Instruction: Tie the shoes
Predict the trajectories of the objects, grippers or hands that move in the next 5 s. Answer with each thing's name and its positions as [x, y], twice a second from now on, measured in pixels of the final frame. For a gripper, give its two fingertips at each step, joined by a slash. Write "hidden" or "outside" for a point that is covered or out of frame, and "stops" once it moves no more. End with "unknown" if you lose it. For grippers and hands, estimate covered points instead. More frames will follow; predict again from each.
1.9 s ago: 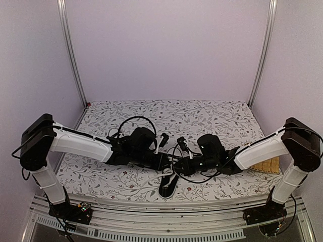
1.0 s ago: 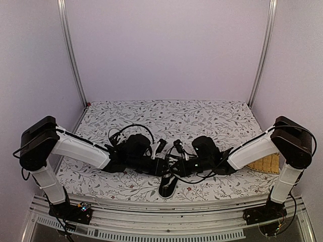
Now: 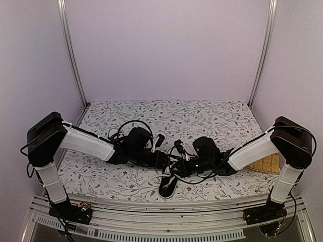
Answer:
robot's left gripper: [166, 164]/[171, 164] [168, 165]/[172, 165] [168, 167]/[172, 166] [171, 168]/[171, 168] [169, 169]/[169, 169] [169, 169]/[169, 169] [169, 169]/[169, 169] [168, 170]/[168, 170] [165, 168]/[165, 168] [167, 168]/[171, 167] [170, 171]/[174, 171]
robot's right gripper: [169, 170]/[170, 170] [169, 170]/[170, 170] [170, 171]/[170, 171] [170, 171]/[170, 171] [173, 167]/[178, 166] [164, 170]/[171, 167] [162, 172]/[167, 170] [167, 170]/[167, 170] [180, 168]/[180, 168] [177, 167]/[177, 167] [176, 166]/[177, 166]

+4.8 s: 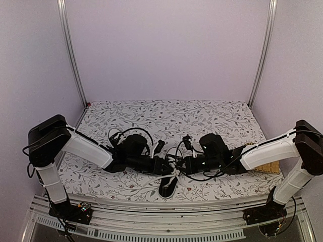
robot's left gripper: [169, 171]/[173, 170] [172, 172]/[176, 171] [173, 173]/[174, 173] [166, 174]/[166, 174] [170, 168]/[175, 168] [172, 173]/[177, 173] [172, 173]/[172, 173] [172, 174]/[172, 174] [172, 174]/[172, 174] [171, 173]/[171, 173] [168, 172]/[168, 172]
robot's right gripper: [176, 166]/[177, 166] [176, 166]/[177, 166] [176, 166]/[177, 166] [181, 165]/[182, 165] [179, 167]/[179, 167] [178, 168]/[179, 168] [177, 167]/[181, 167] [176, 169]/[179, 169] [175, 173]/[178, 172] [178, 173]/[178, 173] [182, 169]/[182, 169]

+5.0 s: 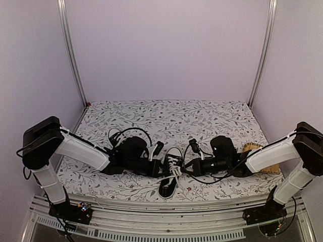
robot's left gripper: [168, 172]/[168, 172] [167, 171]/[167, 171] [159, 165]/[166, 165] [160, 165]/[167, 165] [158, 171]/[166, 171] [162, 177]/[169, 177] [166, 177]/[166, 177] [165, 163]/[165, 163] [164, 164]/[164, 164] [162, 166]/[162, 166] [162, 167]/[162, 167]
robot's right gripper: [181, 170]/[182, 169] [182, 169]/[183, 169] [178, 169]/[178, 169] [165, 182]/[166, 182] [164, 171]/[170, 168] [178, 172]/[184, 170] [172, 181]/[174, 181] [188, 163]/[190, 163] [199, 161]/[202, 160] [192, 164]/[198, 163] [176, 176]/[184, 176]

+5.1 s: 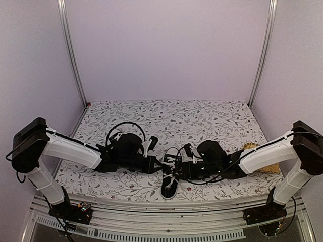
robot's left gripper: [162, 167]/[163, 167] [164, 166]/[164, 166] [164, 165]/[164, 165] [166, 165]/[166, 165] [169, 165]/[169, 165] [168, 168]/[168, 168] [167, 166]/[167, 166] [170, 164]/[170, 164] [170, 165]/[170, 165] [170, 163]/[170, 163] [162, 163]/[169, 164]
robot's right gripper: [173, 174]/[181, 174] [176, 173]/[179, 173] [185, 171]/[186, 171] [189, 139]/[189, 139] [159, 153]/[159, 153] [168, 167]/[174, 168] [172, 165]/[178, 161] [167, 172]/[176, 162] [162, 174]/[171, 161] [167, 167]/[171, 163] [171, 164]/[172, 164]

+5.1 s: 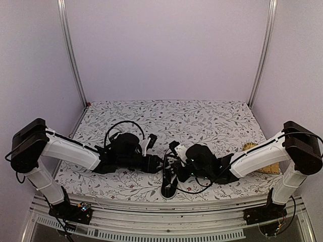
robot's left gripper: [159, 163]/[166, 164] [153, 167]/[161, 170] [155, 173]/[157, 173] [164, 166]/[165, 166] [183, 176]/[185, 176] [160, 179]/[169, 182] [160, 158]/[169, 159] [170, 157]/[171, 157] [166, 164]/[166, 164] stops
robot's right gripper: [172, 165]/[172, 165] [172, 165]/[172, 165] [172, 165]/[172, 164] [172, 163]/[173, 163] [172, 161]/[172, 161] [171, 161]/[171, 161] [167, 164]/[168, 164] [167, 165]/[167, 165] [179, 171]/[185, 167] [180, 189]/[185, 187] [174, 189]/[175, 188]

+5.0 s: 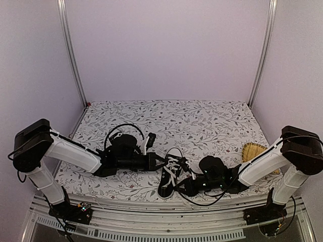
robot's left gripper: [167, 163]/[167, 163] [169, 164]/[169, 164] [167, 170]/[167, 170] [157, 174]/[164, 174] [166, 152]/[171, 152] [169, 163]/[172, 163] [172, 165]/[174, 165] [176, 165]/[179, 165] [177, 168]/[177, 168] [165, 172]/[169, 173] [165, 162]/[172, 163]
robot's right gripper: [174, 189]/[175, 188] [172, 190]/[172, 190] [174, 175]/[175, 175] [178, 174]/[178, 174] [177, 175]/[177, 175] stops

